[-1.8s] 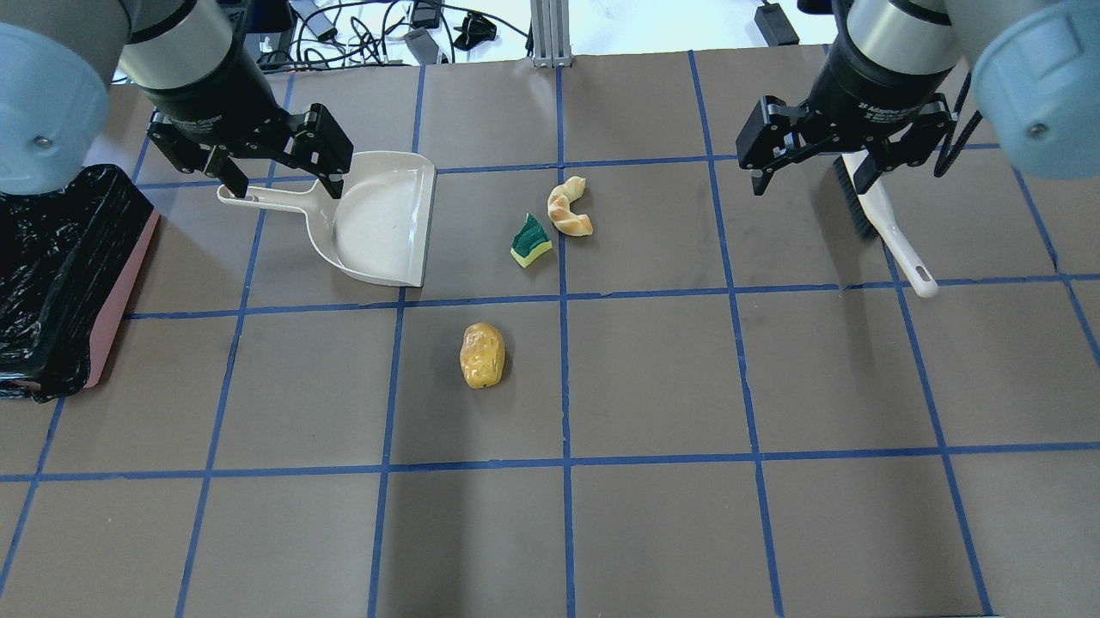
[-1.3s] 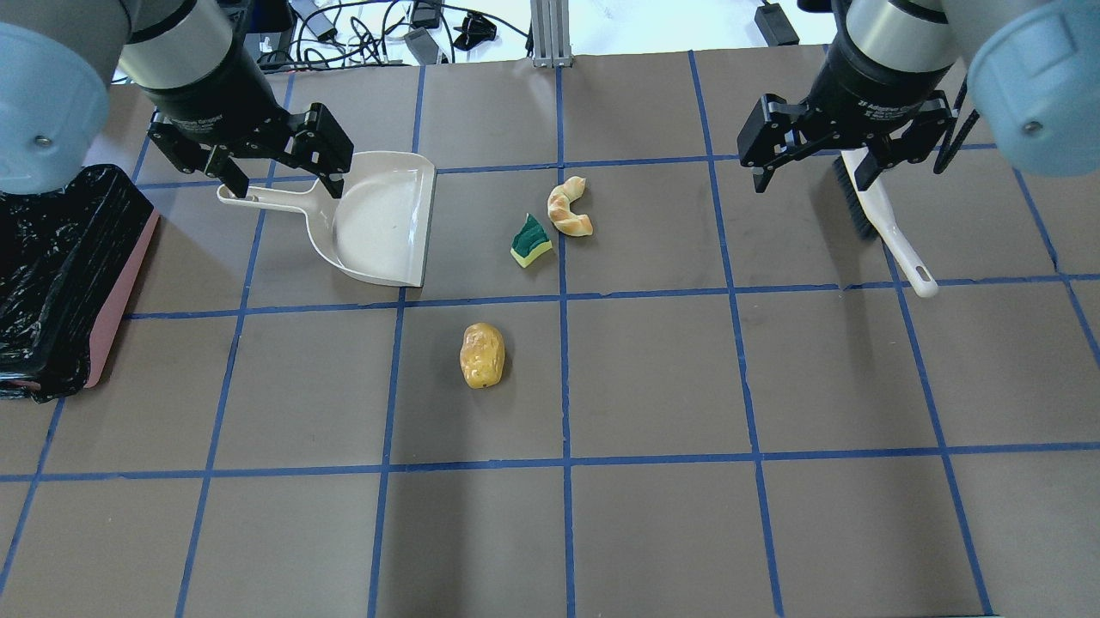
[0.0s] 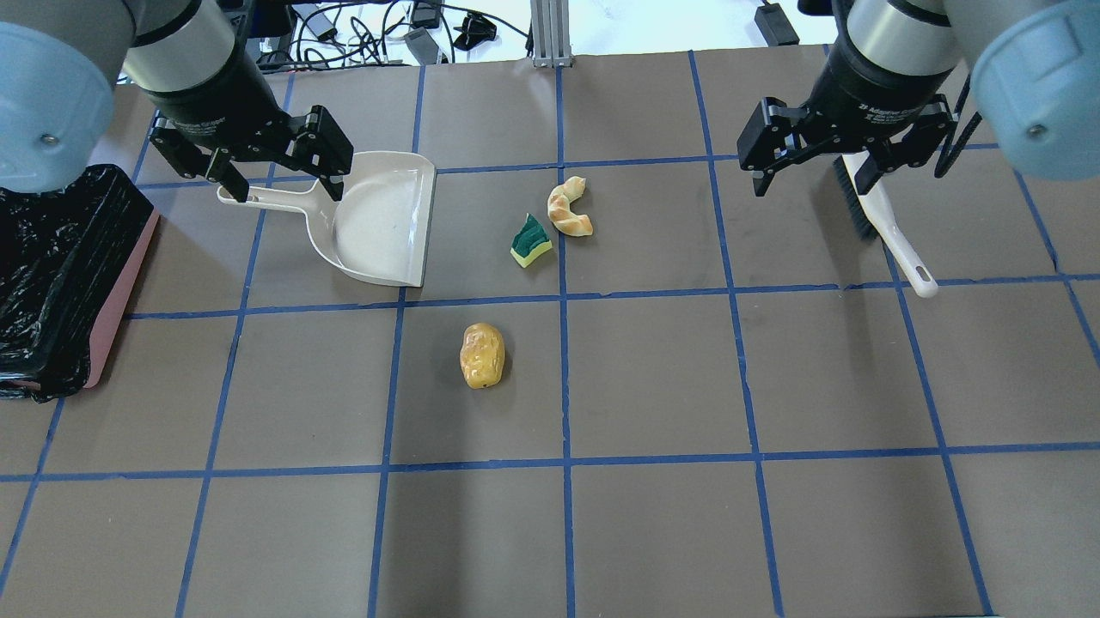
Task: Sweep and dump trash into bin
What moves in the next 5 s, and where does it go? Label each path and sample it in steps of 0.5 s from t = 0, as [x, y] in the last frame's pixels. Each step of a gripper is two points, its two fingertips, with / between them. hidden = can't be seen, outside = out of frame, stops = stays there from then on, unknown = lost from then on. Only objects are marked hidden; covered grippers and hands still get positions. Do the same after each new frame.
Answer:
robot's left gripper: [251, 198]/[337, 195] [236, 203]/[319, 180] [212, 213]/[282, 170] [194, 198]/[244, 146] [209, 198]/[240, 146] [234, 180]/[250, 135] [255, 193]/[265, 152] [268, 210]/[276, 173] [270, 224]/[278, 187] [269, 225]/[275, 196] [271, 208]/[273, 191]
robot's right gripper: [760, 189]/[853, 188] [764, 193]/[856, 189] [810, 202]/[893, 198] [837, 235]/[913, 228] [867, 230]/[937, 221] [892, 242]/[959, 234] [882, 261]/[941, 257] [879, 270]/[932, 265] [886, 267]/[928, 263] [887, 267]/[925, 264] [894, 268]/[917, 265]

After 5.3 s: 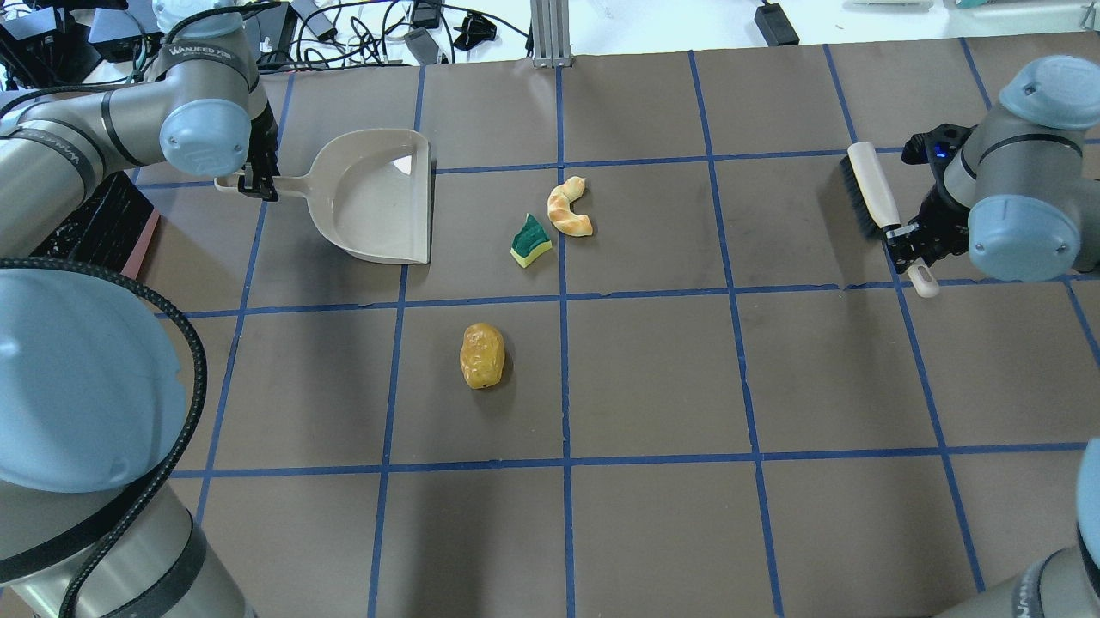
beige dustpan: [352, 194] [380, 200] [403, 204] [422, 203] [437, 197] [447, 200] [458, 204] [471, 209] [484, 214] [464, 207] [424, 180]
white hand brush with black bristles: [887, 213] [891, 198] [834, 189] [754, 198] [688, 219] [634, 231] [592, 233] [553, 236] [513, 240] [554, 237] [585, 247]
green and yellow sponge: [531, 242] [531, 242] [531, 242] [532, 242] [534, 242] [543, 240] hidden hidden hidden [450, 225] [416, 202]
curved croissant: [569, 206] [569, 206] [569, 206] [569, 206] [569, 206] [568, 206] hidden hidden hidden [476, 192] [444, 164]
robot's left gripper: [272, 199]/[274, 182] [296, 197]/[299, 180] [325, 203]/[329, 187] [343, 196]/[346, 180] [359, 195]/[361, 178] [370, 202]/[371, 185] [381, 209]/[382, 193] [392, 218]/[393, 202] [404, 217]/[407, 201] [386, 208]/[390, 192] [346, 185]/[350, 168]
robot's right gripper: [898, 267]/[917, 266] [906, 258]/[925, 256] [865, 240]/[884, 236] [739, 254]/[757, 252] [682, 269]/[701, 270] [625, 280]/[643, 282] [560, 289]/[578, 292] [503, 296]/[520, 300] [478, 285]/[496, 290] [539, 288]/[557, 290] [581, 293]/[600, 293]

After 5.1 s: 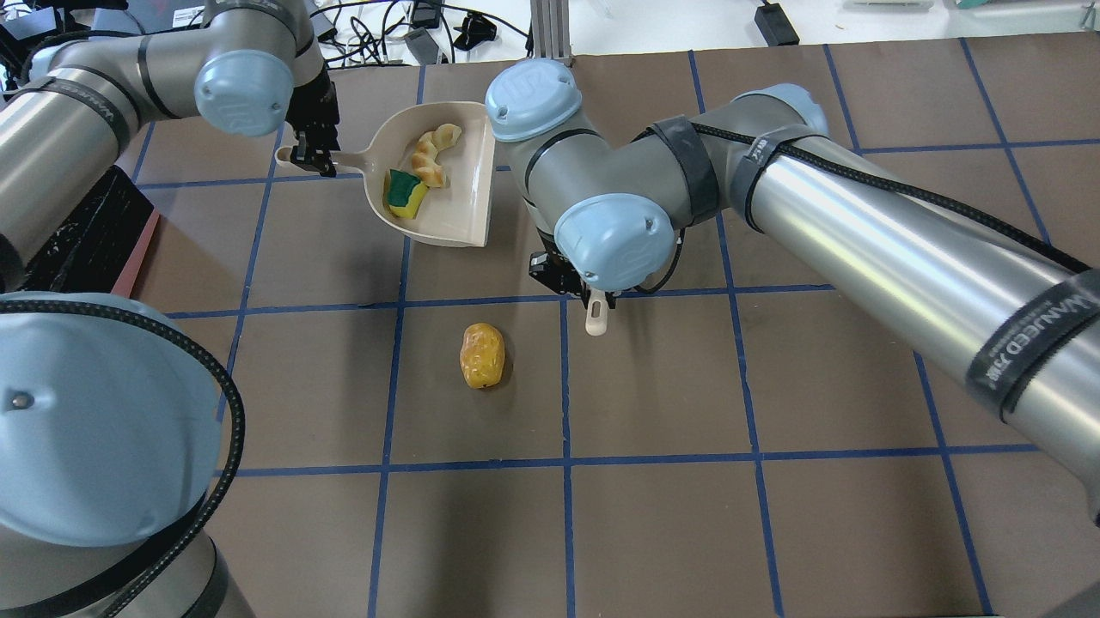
beige dustpan: [411, 172] [359, 192] [341, 254] [342, 301] [348, 323] [373, 327] [398, 331] [417, 327] [436, 310] [433, 287] [390, 261]
white hand brush with black bristles: [593, 251] [610, 319] [604, 365] [588, 394] [568, 417] [528, 413] [488, 409] [457, 400] [462, 391] [502, 384] [566, 342]
green and yellow sponge: [404, 194] [347, 212] [329, 273] [331, 318] [334, 339] [358, 343] [382, 348] hidden [440, 324] [432, 303] [388, 278]
curved croissant: [433, 154] [380, 173] [362, 234] [359, 279] [358, 299] [382, 300] [406, 302] [420, 296] [434, 287] [434, 265] [395, 238]
yellow-brown potato: [483, 355] [483, 355] [483, 355] [483, 355] [482, 354] [476, 340] [470, 326] [464, 300] [472, 280] [473, 258] [434, 228]
robot's left gripper: [328, 175]/[333, 158] [260, 185]/[266, 167] [246, 256]/[254, 239] [251, 312]/[256, 293] [249, 325]/[253, 305] [281, 341]/[282, 320] [305, 346]/[306, 326] [323, 341]/[324, 320] [347, 320]/[349, 300] [351, 307]/[354, 287] [311, 269]/[314, 249]
robot's right gripper: [591, 305]/[611, 304] [606, 369]/[627, 370] [595, 403]/[617, 406] [562, 442]/[583, 446] [542, 471]/[564, 475] [502, 483]/[523, 488] [464, 467]/[483, 472] [405, 450]/[425, 455] [456, 452]/[475, 455] [525, 461]/[546, 459] [575, 425]/[596, 422]

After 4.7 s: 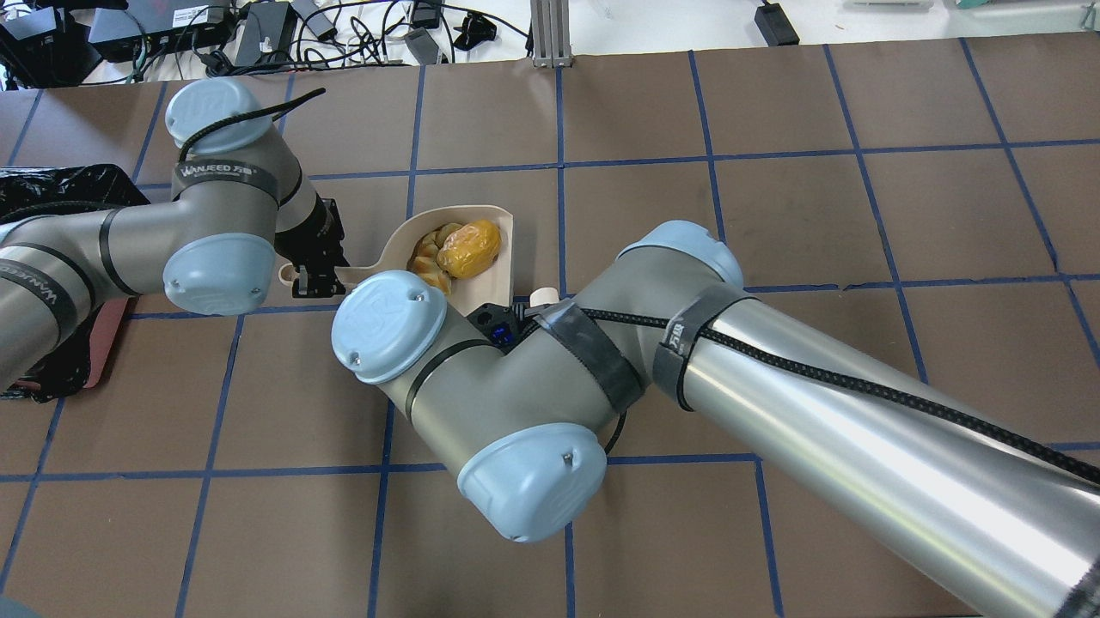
beige dustpan: [426, 278] [359, 246] [282, 233] [191, 224] [90, 222] [51, 226] [26, 231] [2, 235] hidden [2, 204] [2, 199]
white hand brush with black bristles: [519, 381] [604, 309] [697, 241] [824, 198] [851, 171] [861, 179] [870, 194] [878, 208] stops
green and yellow sponge: [426, 288] [356, 270] [275, 263] [181, 251] [75, 246] hidden hidden hidden hidden hidden hidden
curved croissant: [430, 252] [365, 226] [291, 218] [204, 208] [103, 205] hidden hidden hidden hidden hidden hidden
yellow-brown potato: [469, 247] [405, 211] [330, 197] [241, 188] [141, 186] hidden hidden hidden hidden hidden hidden
robot's left gripper: [340, 293]/[343, 273] [280, 252]/[285, 232] [191, 241]/[199, 222] [90, 225]/[102, 206] outside outside outside outside outside outside outside
robot's right gripper: [547, 456]/[568, 452] [604, 384]/[626, 382] [692, 298]/[714, 297] [828, 253]/[851, 253] [860, 224]/[881, 222] [893, 222]/[912, 219] [893, 241]/[912, 239] [886, 259]/[905, 258] [883, 265]/[902, 265] stops

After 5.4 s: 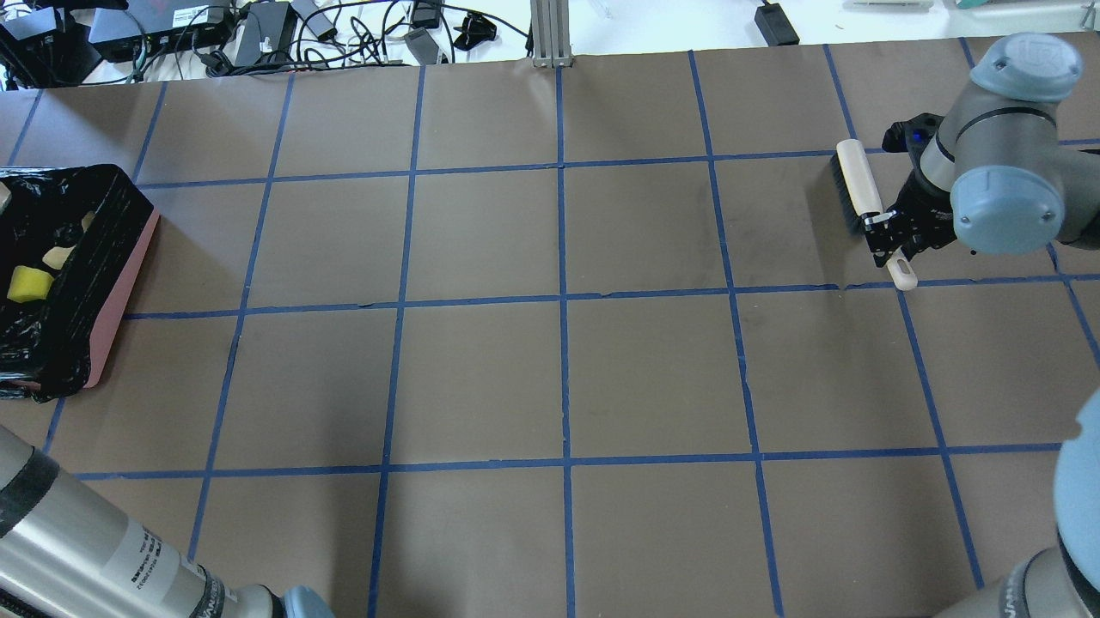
beige dustpan: [2, 196] hidden hidden [31, 164] [107, 170] [205, 176] [282, 187] [324, 184] [343, 200] [342, 214] [344, 219]
robot's left gripper: outside outside outside outside outside/[2, 112] [107, 149]/[121, 133] [193, 166]/[204, 151] [241, 177]/[247, 162] [260, 199]/[264, 183] [256, 212]/[260, 195] [266, 222]/[270, 205]
robot's right gripper: [878, 261]/[897, 261] [877, 260]/[899, 259] [871, 255]/[911, 253] [872, 225]/[940, 219] [879, 203]/[954, 198] [881, 173]/[963, 173] [851, 172]/[939, 169] [783, 188]/[871, 183] [752, 200]/[841, 197] stops

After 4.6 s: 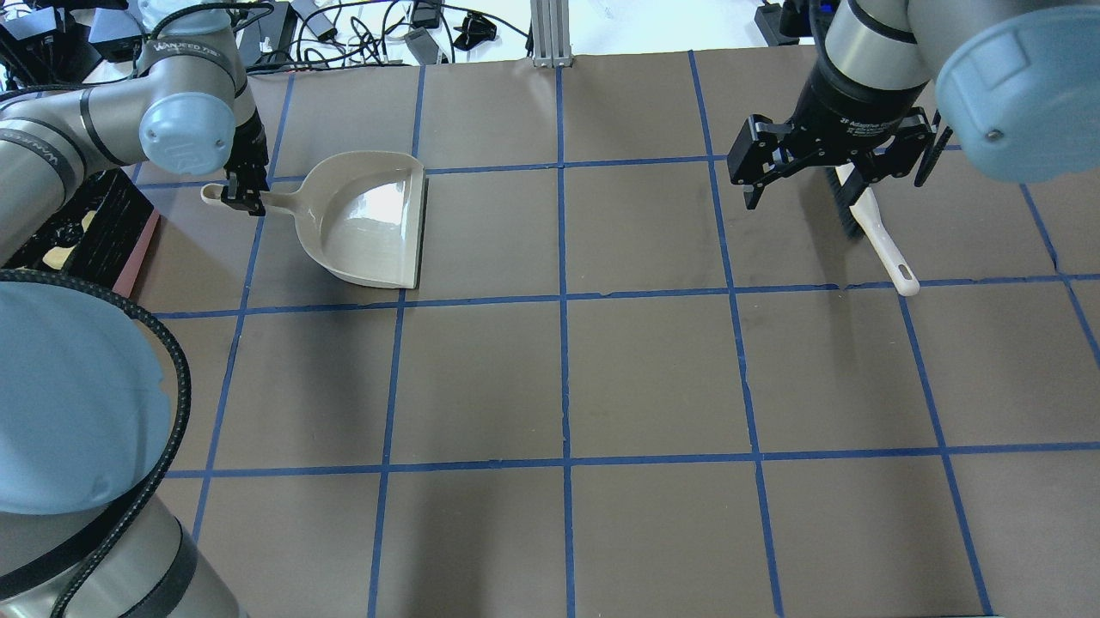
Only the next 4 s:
robot's left gripper: [258, 214]/[262, 197] [266, 222]/[270, 206] [262, 224]/[269, 198] [247, 208]/[256, 167] [198, 158]/[213, 108] [168, 111]/[210, 60] [178, 91]/[240, 48] [209, 94]/[290, 72] [261, 153]/[345, 142]

